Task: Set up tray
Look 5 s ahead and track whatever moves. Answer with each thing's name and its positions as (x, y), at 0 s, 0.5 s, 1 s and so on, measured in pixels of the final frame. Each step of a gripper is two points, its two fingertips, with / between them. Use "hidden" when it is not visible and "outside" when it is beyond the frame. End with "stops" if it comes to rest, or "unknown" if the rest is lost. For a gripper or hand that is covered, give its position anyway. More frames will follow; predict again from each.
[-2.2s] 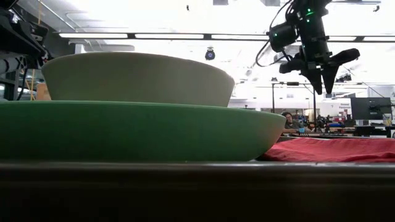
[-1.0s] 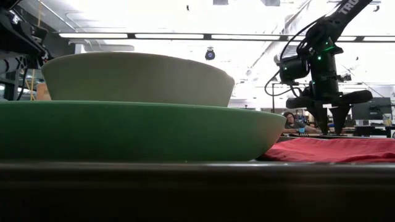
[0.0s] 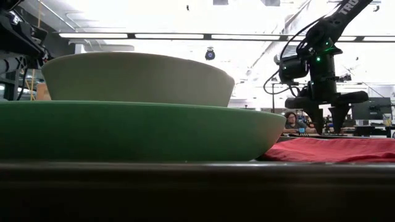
knife with cream handle: hidden hidden hidden hidden hidden hidden hidden hidden hidden (339, 131) (339, 121)
robot's right gripper: (321, 136)/(335, 135) (319, 136)/(333, 135) (320, 138)/(334, 137) (324, 143)/(337, 141) (326, 147)/(339, 144) (327, 147)/(336, 145) (328, 147)/(333, 146) (330, 146)/(332, 146) (331, 145)/(333, 145) (334, 134)/(336, 134) (334, 125)/(336, 124)

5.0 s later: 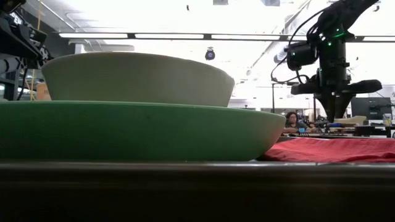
knife with cream handle: (339, 121) (340, 118) (339, 113) (328, 104) (320, 93) (328, 85) (336, 77) (333, 107) (329, 138) (327, 150) (327, 150)
robot's left gripper: (38, 58)/(31, 56) (38, 57)/(30, 56) (36, 58)/(28, 56) (36, 58)/(28, 56) (36, 58)/(28, 56) (33, 59)/(24, 57) (30, 61)/(21, 59) stops
robot's right gripper: (334, 125)/(336, 124) (330, 124)/(333, 124) (327, 121)/(331, 122) (309, 112)/(313, 113) (297, 102)/(301, 104) (300, 101)/(305, 104) (305, 91)/(309, 94) (303, 93)/(309, 97) (295, 89)/(302, 94) (292, 90)/(298, 95) (312, 96)/(319, 100)

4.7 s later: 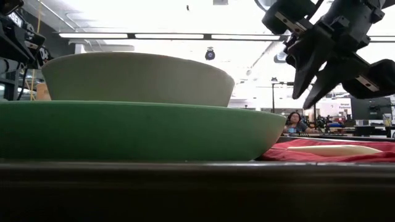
robot's right gripper: (293, 98)/(300, 103) (315, 85)/(322, 88) (321, 99)/(330, 100) (315, 108)/(323, 110) (300, 106)/(308, 108) (308, 105)/(321, 108) (306, 103)/(329, 109) (317, 104)/(339, 110) (327, 136)/(351, 138) (316, 137)/(340, 139) (326, 166)/(352, 166)

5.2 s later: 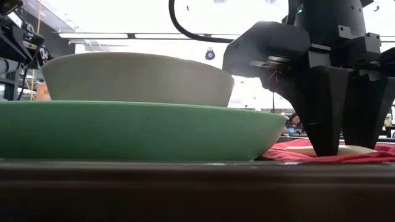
knife with cream handle: (325, 150) (323, 150) (326, 148) (328, 127) (338, 125) (344, 125) (348, 125) (349, 126) (348, 126) (347, 130) (347, 138)
robot's left gripper: (27, 61)/(18, 59) (27, 61)/(18, 59) (27, 61)/(18, 59) (27, 61)/(17, 59) (27, 61)/(17, 59) (13, 62)/(2, 59) (9, 61)/outside stops
robot's right gripper: (324, 166)/(350, 166) (330, 166)/(346, 166) (337, 166)/(351, 165) (322, 133)/(336, 134) (352, 132)/(368, 134) (346, 122)/(365, 126) (361, 131)/(378, 133) (377, 133)/(394, 133) (353, 133)/(368, 134) (355, 137)/(370, 138) (371, 164)/(388, 164)

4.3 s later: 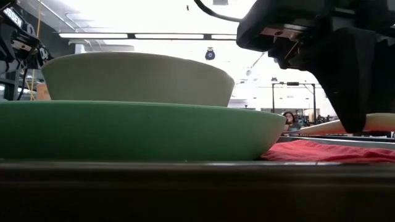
knife with cream handle: (347, 126) (347, 134) (347, 142) (347, 150) (346, 150) stops
robot's right gripper: (353, 134)/(369, 134) (356, 140)/(372, 140) (376, 168)/(394, 167) (389, 168)/outside (377, 168)/outside (358, 146)/outside (365, 142)/outside (359, 139)/outside (342, 104)/(380, 110) (374, 103)/outside (366, 110)/(389, 103)

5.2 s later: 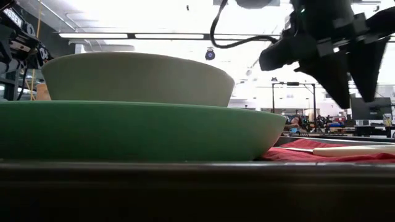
robot's right gripper: (349, 109)/(367, 103) (312, 94)/(327, 89) (310, 73)/(325, 70) (301, 78)/(314, 75) (297, 82)/(309, 79) (327, 118)/(342, 113) (328, 146)/(342, 142) (320, 153)/(334, 150) (315, 152)/(327, 149) (315, 151)/(321, 150) (317, 151)/(319, 151)

